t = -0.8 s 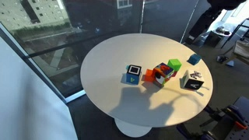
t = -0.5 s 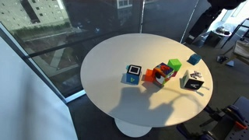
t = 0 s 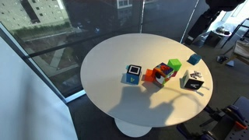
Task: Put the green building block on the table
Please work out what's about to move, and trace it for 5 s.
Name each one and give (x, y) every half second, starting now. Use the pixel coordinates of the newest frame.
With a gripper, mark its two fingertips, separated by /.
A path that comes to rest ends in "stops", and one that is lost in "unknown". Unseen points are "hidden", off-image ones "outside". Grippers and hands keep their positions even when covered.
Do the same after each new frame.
gripper: (199, 33)/(188, 44) (197, 34)/(184, 43) (196, 38)/(183, 46) (195, 44)/(182, 51) (194, 47)/(181, 53) (189, 51)/(177, 56) (189, 53)/(175, 57) (188, 55)/(175, 59) (186, 57)/(173, 62) (184, 60)/(171, 64) (181, 63)/(173, 65)

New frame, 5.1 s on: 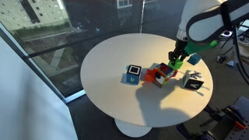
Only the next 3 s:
green building block: (175, 64) (174, 62) (173, 59) (172, 56) stops
gripper: (180, 62)/(173, 64) (182, 56)/(174, 58) (186, 54)/(173, 57) (193, 53)/(180, 59) (201, 50)/(188, 57) (206, 47)/(193, 55) (218, 46)/(205, 55)

